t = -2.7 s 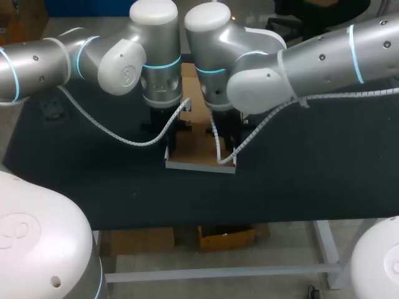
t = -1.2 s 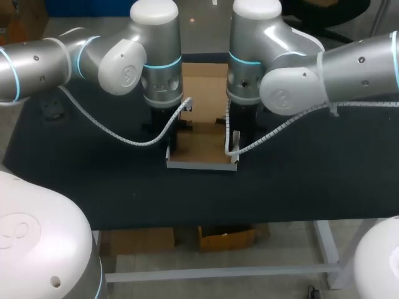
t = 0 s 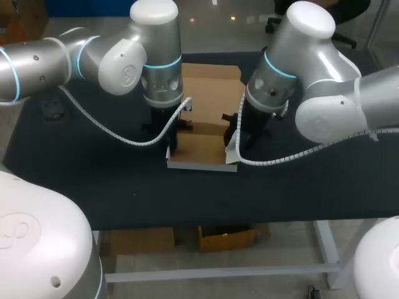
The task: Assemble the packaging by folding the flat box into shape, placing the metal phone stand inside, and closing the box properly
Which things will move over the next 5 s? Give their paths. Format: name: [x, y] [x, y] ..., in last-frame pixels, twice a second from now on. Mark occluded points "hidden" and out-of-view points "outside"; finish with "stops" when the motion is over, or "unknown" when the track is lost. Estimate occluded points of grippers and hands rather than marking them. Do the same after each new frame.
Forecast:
robot's right gripper: [238, 146] [241, 146] [245, 145] [246, 146] [250, 145] [246, 144] [241, 144] [240, 146] [237, 146] stops

